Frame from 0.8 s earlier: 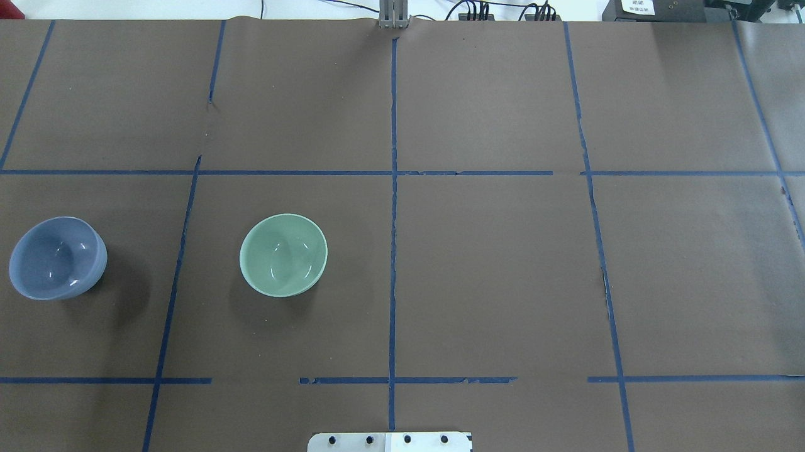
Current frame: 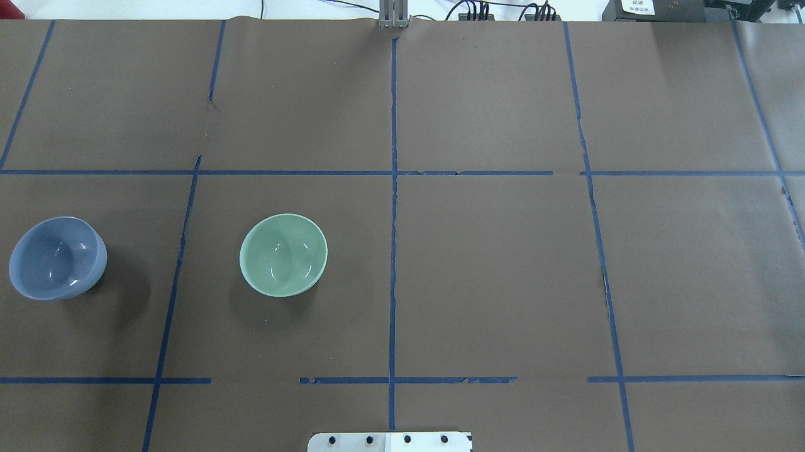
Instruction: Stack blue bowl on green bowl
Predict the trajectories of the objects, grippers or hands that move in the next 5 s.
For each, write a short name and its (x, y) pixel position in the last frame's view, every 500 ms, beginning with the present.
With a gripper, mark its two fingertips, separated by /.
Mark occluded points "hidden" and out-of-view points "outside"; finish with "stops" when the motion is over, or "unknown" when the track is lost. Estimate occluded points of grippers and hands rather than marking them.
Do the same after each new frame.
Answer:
blue bowl: (58, 257) (58, 257) (58, 257) (58, 257) (58, 257) (62, 250) (101, 212) (200, 199) (269, 241) (279, 247) (287, 255)
black robot gripper: outside outside outside (31, 245)/(5, 249) (30, 254)/(14, 256) (27, 250)/(17, 251) (59, 218)/(50, 220) (157, 213)/(149, 215) (230, 258)/(223, 261) (243, 265)/(235, 267) (252, 271)/(243, 274)

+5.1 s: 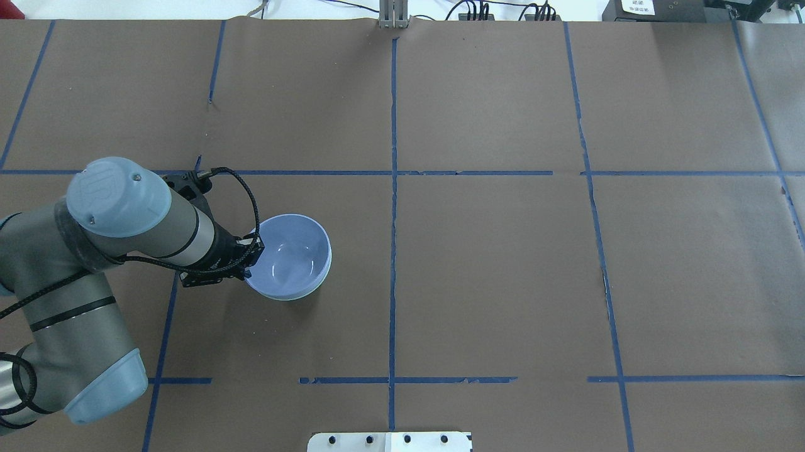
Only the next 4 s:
black robot gripper: (253, 271)/(244, 275) (255, 250)/(221, 256) (194, 211)/(163, 211) outside outside outside outside outside outside

